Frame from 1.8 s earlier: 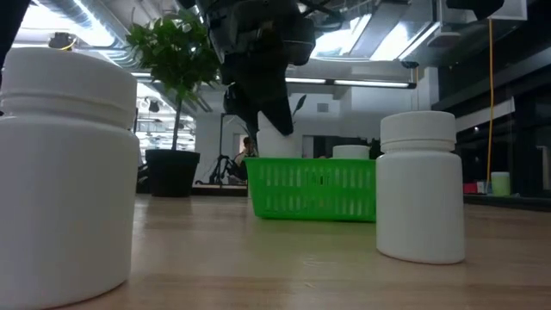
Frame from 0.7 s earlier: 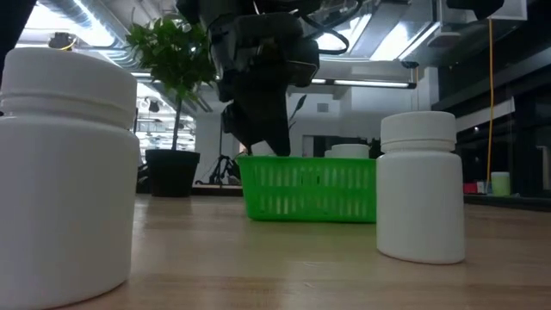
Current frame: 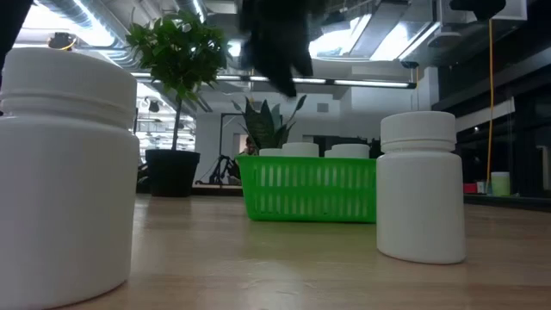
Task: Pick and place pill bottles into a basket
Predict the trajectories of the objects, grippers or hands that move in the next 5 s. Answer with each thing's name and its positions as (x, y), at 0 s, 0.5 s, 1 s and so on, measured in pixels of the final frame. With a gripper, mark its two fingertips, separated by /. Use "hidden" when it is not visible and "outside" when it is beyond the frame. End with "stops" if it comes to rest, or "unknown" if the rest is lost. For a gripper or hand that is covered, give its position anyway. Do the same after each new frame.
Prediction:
white pill bottle: (420, 188) (420, 188) (420, 188) (420, 188) (420, 188) (420, 188) (420, 188) (422, 188) (424, 188) (407, 98) (373, 6)
robot's left gripper: (295, 96)/(308, 77) outside outside outside outside outside outside outside outside outside outside
robot's right gripper: outside/(453, 4) outside outside outside/(390, 24) outside/(401, 65) (427, 61)/(379, 120) (449, 168)/(388, 184) (437, 170)/(395, 183) (434, 169)/(402, 180) (436, 113)/(407, 133) outside/(374, 0)

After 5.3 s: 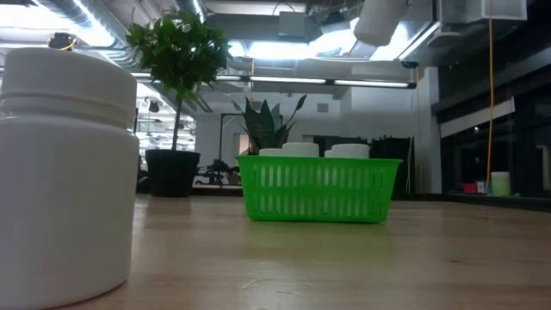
white pill bottle: (382, 10) (351, 35) (313, 40) (306, 76) (301, 100) (309, 116) (316, 134) (312, 142) (320, 160) stops
robot's right gripper: outside/(379, 7) (356, 30)/(347, 35) (315, 28)/(312, 38) (305, 80)/(302, 88) (302, 99)/(299, 106) (301, 99)/(297, 106) (316, 127)/(310, 132) (313, 133)/(307, 138) (321, 152)/(316, 155) stops

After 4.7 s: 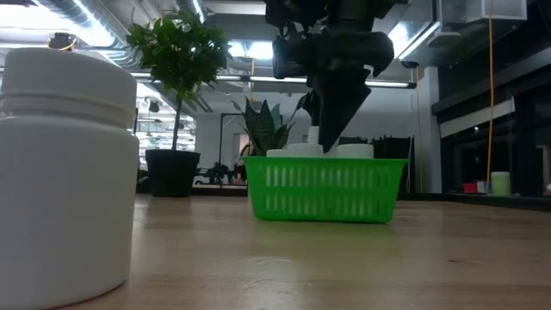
white pill bottle: (318, 160) (319, 159) (318, 160) (318, 183) stops
white pill bottle: (60, 178) (60, 178) (60, 178) (60, 178) (60, 178) (60, 178) (60, 178) (60, 178) (60, 178) (63, 178) (83, 177)
robot's left gripper: outside outside outside outside outside (160, 11)/outside (186, 21)/outside outside (114, 56)/outside (144, 138)/(23, 80) (124, 177)/(53, 163)
robot's right gripper: (321, 152)/(315, 156) (323, 150)/(316, 156) (321, 150)/(315, 157) (321, 149)/(314, 158) (317, 66)/(315, 79) outside outside/(392, 10) outside outside outside outside

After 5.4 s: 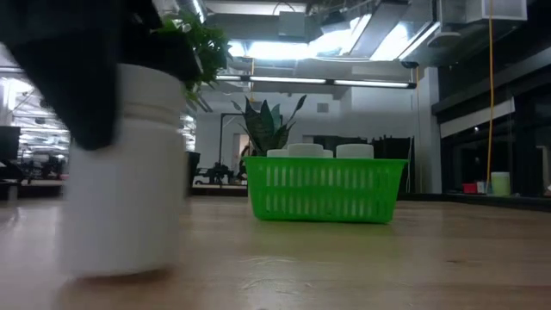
white pill bottle: (305, 181) (305, 181) (305, 181) (305, 181) (305, 181) (305, 181) (305, 181) (307, 181) (315, 181) (318, 181) (307, 181)
white pill bottle: (318, 183) (318, 183) (318, 183) (318, 183) (318, 183) (318, 183) (318, 183) hidden hidden hidden (299, 183)
white pill bottle: (126, 171) (194, 122) (262, 73) (265, 88) (269, 98) (269, 102) (261, 107) (266, 117) (272, 132) (275, 149) (267, 174)
green plastic basket: (325, 189) (325, 189) (325, 189) (325, 189) (325, 189) (325, 189) (325, 189) (319, 189) (319, 189) (320, 189) (310, 189)
robot's left gripper: (151, 170)/(109, 154) (230, 76)/(226, 56) (261, 78)/(259, 66) (261, 102)/(257, 93) (270, 100)/(267, 90) (270, 103)/(267, 95) (262, 108)/(257, 100) (262, 124)/(259, 118) (274, 130)/(272, 124) (275, 139)/(274, 134) (267, 157)/(268, 148)

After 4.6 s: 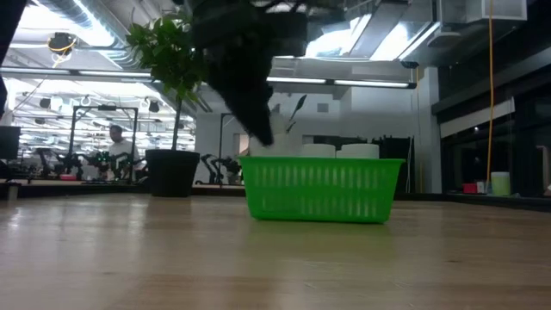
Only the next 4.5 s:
white pill bottle: (317, 181) (305, 181) stops
white pill bottle: (275, 152) (265, 180) stops
green plastic basket: (320, 189) (307, 189) stops
white pill bottle: (360, 182) (347, 182) stops
robot's left gripper: (272, 147)/(270, 143) (271, 152)/(273, 141) outside outside (152, 56)/(165, 57) (156, 113)/(163, 96) (174, 101)/(169, 78) (160, 89)/(158, 68) (158, 108)/(156, 92) (158, 113)/(156, 99)
robot's right gripper: outside outside outside (442, 0)/(430, 14) (451, 33)/(442, 49) (428, 77)/(422, 92) (421, 85)/(420, 96) (421, 88)/(420, 94) stops

